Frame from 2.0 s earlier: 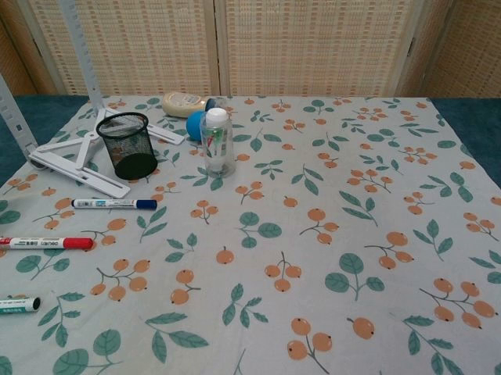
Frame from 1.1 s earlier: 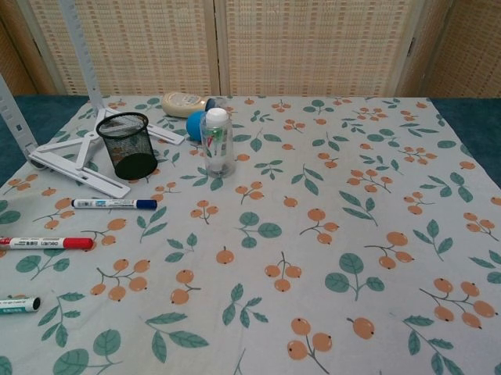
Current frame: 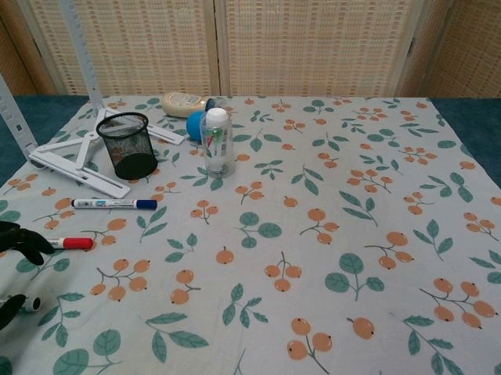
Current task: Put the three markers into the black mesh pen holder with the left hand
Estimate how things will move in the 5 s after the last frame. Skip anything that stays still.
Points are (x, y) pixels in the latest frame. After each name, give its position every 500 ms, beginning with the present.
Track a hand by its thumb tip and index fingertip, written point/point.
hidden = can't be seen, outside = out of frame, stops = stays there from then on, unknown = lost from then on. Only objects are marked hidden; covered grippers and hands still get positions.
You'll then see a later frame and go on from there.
green and white marker with black cap: (9, 305) (9, 305) (9, 305) (9, 306) (9, 306) (6, 306) (3, 281) (6, 123) (91, 52) (112, 56) (127, 101)
left robot hand: (23, 297)/(41, 262) (11, 309)/(25, 280) (6, 320)/(17, 294) (7, 321)/(16, 298) (3, 316)/(8, 301) (0, 316)/(5, 300) (0, 290)/(0, 273) (0, 127)/(11, 109) (85, 33)/(91, 6) (106, 37)/(107, 20) (118, 55)/(125, 40)

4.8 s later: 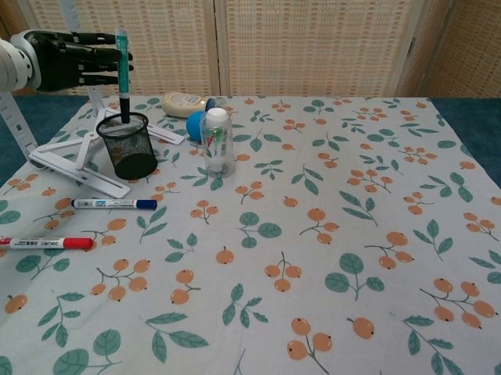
green and white marker with black cap: (124, 76) (132, 139) stops
white marker with red cap: (44, 243) (44, 243) (44, 243) (44, 243) (44, 243) (44, 243) (44, 243) (43, 244) (41, 237) (38, 178) (68, 64)
left robot hand: (120, 55)/(124, 40) (116, 55)/(127, 40) (32, 123)/(51, 113) (33, 217)/(48, 200) (59, 239)/(71, 221) (66, 247)/(74, 230) (67, 250)/(74, 234) (63, 250)/(69, 236) (58, 242)/(62, 229) (49, 178)/(55, 162) (69, 48)/(75, 26)

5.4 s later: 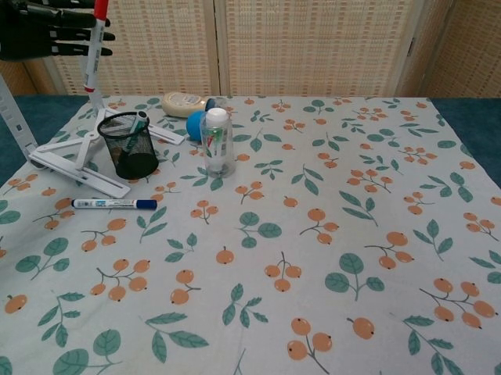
white marker with red cap: (96, 41) (124, 52) (138, 81) (135, 112) (131, 139) stops
left robot hand: (95, 21)/(101, 4) (120, 34)/(127, 17) (136, 67)/(142, 50) (135, 80)/(144, 63) (121, 98)/(132, 84) (84, 152)/(96, 144) (115, 200)/(126, 181) (121, 203)/(128, 186) (127, 207)/(132, 193) (133, 210)/(135, 198) (134, 209)/(137, 198)

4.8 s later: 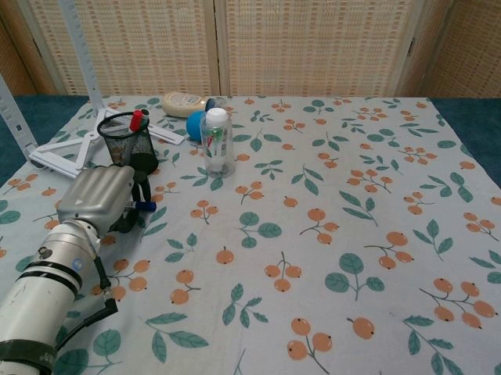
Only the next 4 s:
white marker with blue cap: (114, 204) (102, 178) (76, 122) (84, 75) (112, 74) (127, 95) (128, 128) stops
left robot hand: (135, 211)/(138, 201) (120, 182)/(123, 171) (86, 118)/(90, 105) (83, 57)/(87, 39) (108, 54)/(112, 33) (124, 70)/(132, 50) (116, 77)/(134, 61) (80, 77)/(104, 61) outside

